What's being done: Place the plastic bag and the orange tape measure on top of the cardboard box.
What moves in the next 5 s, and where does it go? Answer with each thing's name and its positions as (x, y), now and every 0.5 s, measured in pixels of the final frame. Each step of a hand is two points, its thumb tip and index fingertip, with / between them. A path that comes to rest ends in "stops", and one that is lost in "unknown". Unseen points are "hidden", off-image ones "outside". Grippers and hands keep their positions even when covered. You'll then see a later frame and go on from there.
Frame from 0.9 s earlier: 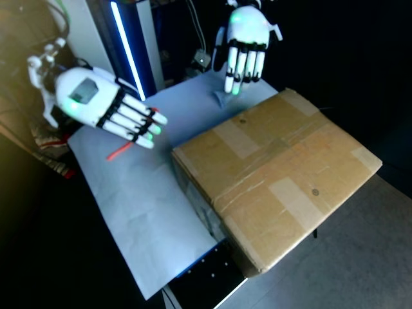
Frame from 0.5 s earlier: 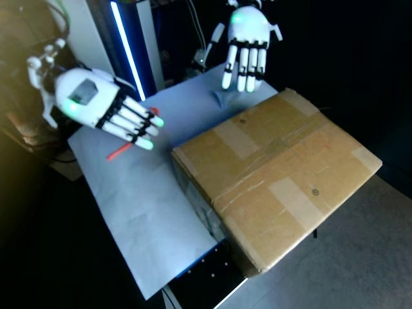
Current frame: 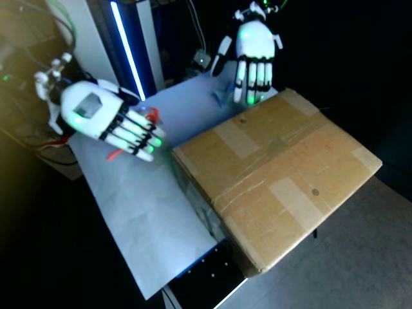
orange tape measure: (146, 120) (146, 120) (146, 120) (146, 119) (146, 119) (145, 112) (148, 101) (158, 92) (173, 86) (198, 105) (226, 130)
small white plastic bag: (227, 96) (227, 96) (228, 96) (230, 95) (233, 94) (236, 85) (241, 73) (250, 64) (260, 56) (272, 67) (284, 83)
large white paper sheet: (164, 167) (164, 167) (163, 166) (162, 164) (162, 162) (159, 157) stops
left robot hand: (138, 101)/(163, 135) (137, 105)/(164, 138) (136, 109)/(164, 138) (137, 111)/(162, 135) (137, 114)/(161, 131) (136, 107)/(160, 125) (137, 95)/(163, 112) (147, 84)/(173, 100) (162, 75)/(186, 88) (186, 91)/(213, 111) (213, 114)/(244, 143)
right robot hand: (214, 75)/(236, 101) (211, 78)/(233, 106) (213, 81)/(232, 109) (221, 85)/(234, 108) (229, 89)/(235, 108) (235, 81)/(242, 97) (237, 69)/(243, 86) (244, 57)/(250, 78) (254, 47)/(262, 72) (266, 56)/(275, 83) (277, 71)/(288, 100)

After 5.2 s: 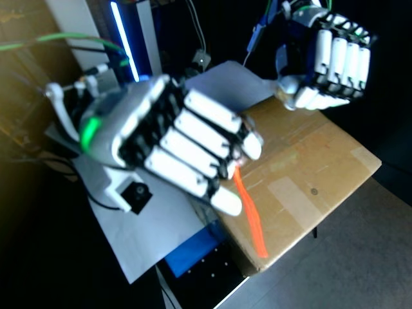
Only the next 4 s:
orange tape measure: (237, 140) (247, 143) (258, 145) (265, 146) (255, 143) (251, 142) stops
small white plastic bag: (289, 89) (290, 100) (291, 111) (293, 121) (295, 130) (295, 133) stops
left robot hand: (224, 124)/(256, 155) (235, 129)/(265, 160) (245, 134)/(274, 165) (249, 138)/(278, 167) (228, 137)/(263, 156) (208, 128)/(246, 144) (186, 93)/(212, 81) (170, 71)/(166, 28) (155, 53)/(145, 14)
right robot hand: (282, 77)/(293, 106) (284, 89)/(294, 118) (285, 101)/(295, 130) (286, 112)/(298, 140) (284, 121)/(313, 139) (276, 118)/(319, 127) (269, 76)/(328, 54) outside outside

